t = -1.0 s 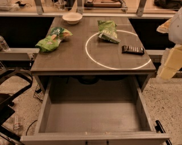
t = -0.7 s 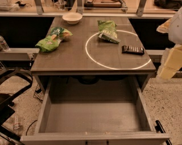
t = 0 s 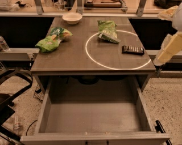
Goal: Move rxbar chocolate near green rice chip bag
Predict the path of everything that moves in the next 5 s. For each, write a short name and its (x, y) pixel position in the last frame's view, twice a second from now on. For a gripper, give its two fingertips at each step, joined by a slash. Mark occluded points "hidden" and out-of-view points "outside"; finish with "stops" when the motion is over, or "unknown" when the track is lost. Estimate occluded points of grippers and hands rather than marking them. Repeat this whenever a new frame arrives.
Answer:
robot gripper with yellow fingers: (155, 63)/(158, 16) (156, 54)/(162, 10) (156, 50)/(164, 12) (155, 48)/(164, 15) (152, 50)/(160, 22) (144, 53)/(151, 30) (138, 53)/(144, 34) (136, 55)/(141, 37) (134, 57)/(137, 40) (133, 56)/(135, 42) (132, 54)/(134, 44)

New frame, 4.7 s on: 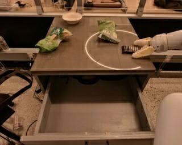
black chocolate rxbar: (133, 50) (133, 50) (136, 43) (139, 32) (143, 21) (132, 18) (109, 29) (88, 41) (76, 46) (68, 50) (67, 49)
robot gripper with yellow fingers: (133, 56)/(134, 43) (132, 53)/(133, 45) (134, 46)/(135, 39) (137, 36)/(138, 29) (139, 26)/(141, 19) (128, 22)/(131, 15) (106, 32)/(109, 24) (84, 44)/(88, 36) (72, 49)/(75, 41) (64, 53)/(67, 44) (63, 52)/(66, 43)

